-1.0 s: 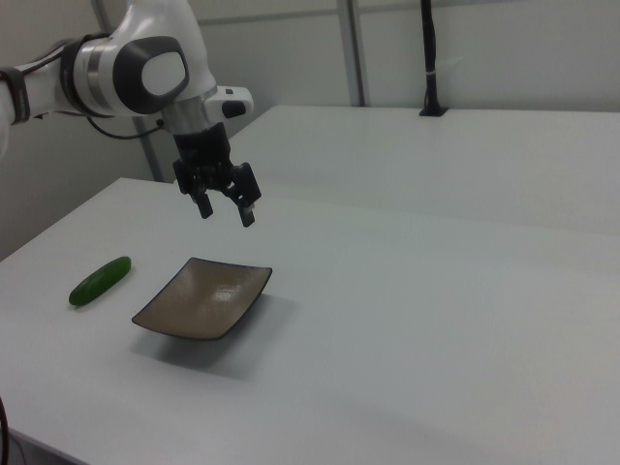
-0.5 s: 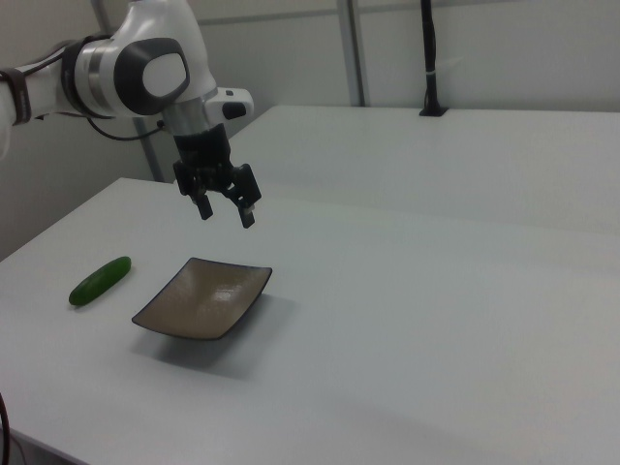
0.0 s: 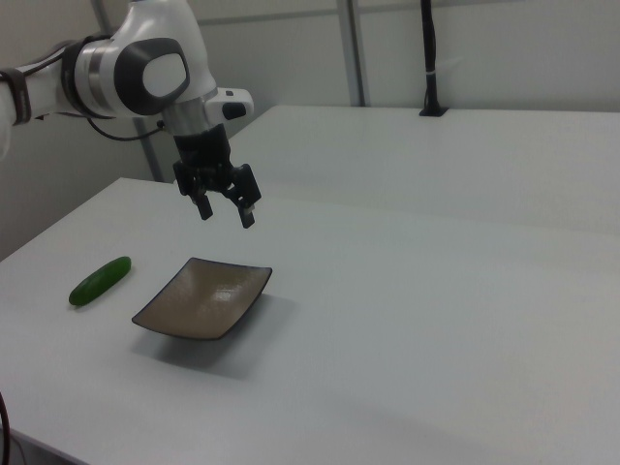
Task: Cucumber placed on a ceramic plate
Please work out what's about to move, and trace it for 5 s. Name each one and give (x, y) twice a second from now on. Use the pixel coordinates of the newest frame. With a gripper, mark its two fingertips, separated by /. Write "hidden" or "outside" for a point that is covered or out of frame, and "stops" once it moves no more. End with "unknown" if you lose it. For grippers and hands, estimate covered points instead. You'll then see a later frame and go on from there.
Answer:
green cucumber: (100, 281) (100, 281) (100, 281) (100, 281) (100, 281) (98, 280) (115, 252) (145, 241) (179, 263) (212, 285) (215, 293)
gripper: (249, 225)/(210, 218) (239, 225)/(201, 216) (165, 221)/(131, 212) (117, 229)/(83, 222) (111, 270)/(79, 265) (107, 281)/(90, 279) (120, 258)/(105, 256) (149, 235)/(133, 233) (180, 261)/(165, 258) (190, 268)/(157, 263) (198, 263)/(164, 258)

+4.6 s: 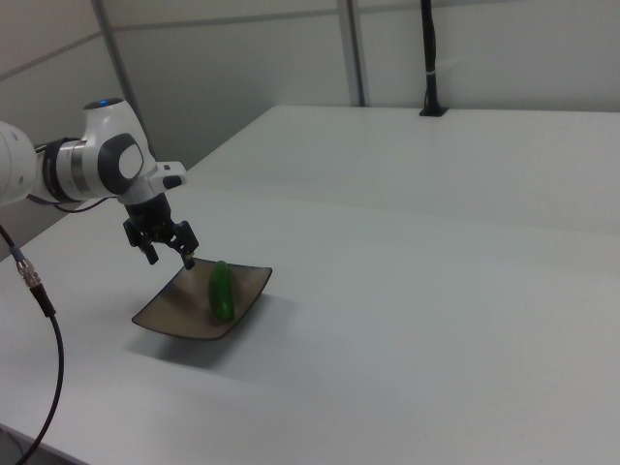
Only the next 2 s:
green cucumber: (221, 291) (212, 294) (204, 298) (198, 300) (198, 300)
gripper: (190, 267)/(157, 263) (203, 254)/(168, 250) (235, 230)/(198, 224) (248, 222)/(206, 210) (238, 222)/(197, 212)

